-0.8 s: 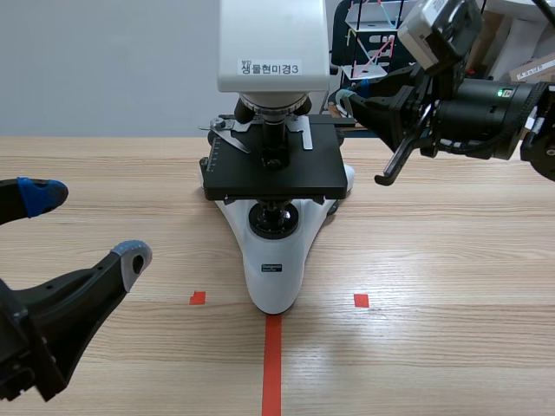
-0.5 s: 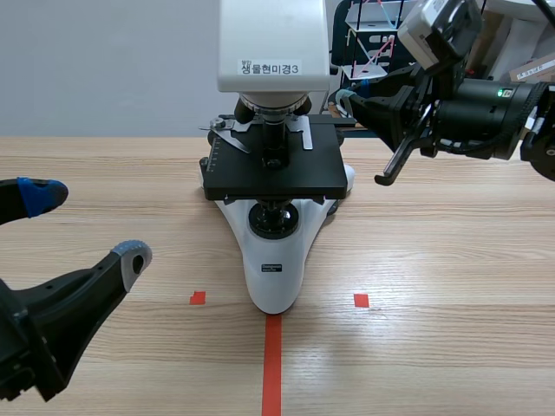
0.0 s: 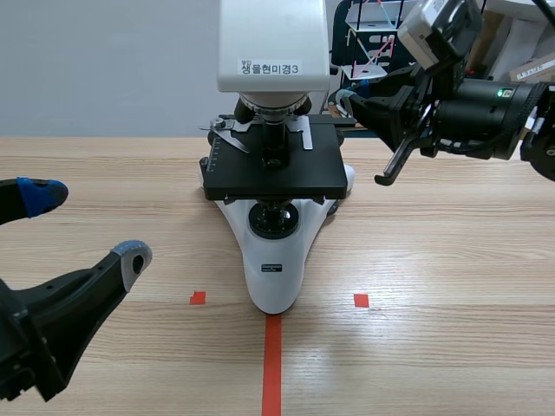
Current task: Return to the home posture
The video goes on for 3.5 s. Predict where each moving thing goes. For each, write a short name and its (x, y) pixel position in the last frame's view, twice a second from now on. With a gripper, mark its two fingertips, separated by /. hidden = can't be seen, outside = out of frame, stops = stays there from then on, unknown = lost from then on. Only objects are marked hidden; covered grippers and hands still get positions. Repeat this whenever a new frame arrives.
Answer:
robot's right gripper: (348, 96)/(348, 96) (433, 115)/(434, 114) (461, 283)/(502, 231) (464, 372)/(511, 286) stops

